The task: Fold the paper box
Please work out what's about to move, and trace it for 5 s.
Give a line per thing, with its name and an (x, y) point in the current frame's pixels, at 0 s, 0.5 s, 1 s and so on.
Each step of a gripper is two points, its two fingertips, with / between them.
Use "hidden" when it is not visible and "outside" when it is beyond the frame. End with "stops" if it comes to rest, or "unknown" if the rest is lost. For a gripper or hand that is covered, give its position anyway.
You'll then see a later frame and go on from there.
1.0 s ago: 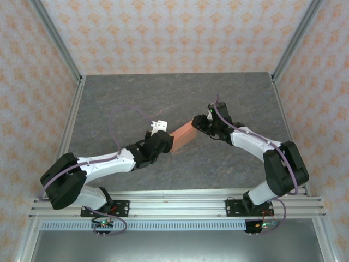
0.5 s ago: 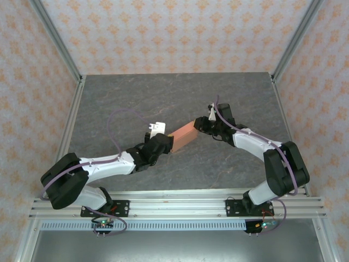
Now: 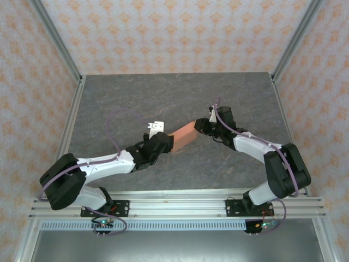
robot's left gripper: (154, 134)/(169, 136) (156, 135)/(169, 133) (163, 142)/(171, 139) (166, 141)/(170, 139) (162, 130)/(166, 129) (162, 129)/(166, 127) (159, 128)/(168, 126) (164, 132)/(173, 130) (165, 133)/(174, 130) (161, 151)/(171, 149) (154, 141)/(166, 139)
robot's right gripper: (195, 124)/(198, 125) (195, 124)/(198, 125) (195, 124)/(198, 125) (195, 124)/(198, 125) (196, 128)/(199, 129) (196, 129)/(199, 130) (195, 127)/(200, 128) (193, 128)/(200, 131) (193, 128)/(198, 129) (194, 143)/(199, 143) (193, 136)/(201, 138)

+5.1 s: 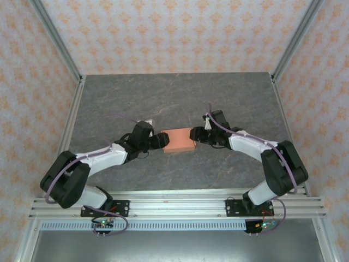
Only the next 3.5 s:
orange paper box: (178, 140) (179, 132) (180, 124) (178, 119) stops
robot's left gripper: (156, 140)/(167, 138) (162, 139)/(172, 137) (164, 123)/(174, 121) (154, 115)/(167, 113) (106, 117)/(128, 113) (96, 128)/(115, 124) (105, 123)/(124, 121) (106, 122)/(125, 121)
robot's right gripper: (191, 135)/(199, 137) (188, 133)/(194, 135) (191, 118)/(196, 120) (195, 110)/(204, 113) (235, 111)/(256, 115) (239, 124)/(258, 128) (235, 122)/(254, 126) (237, 119)/(255, 123)

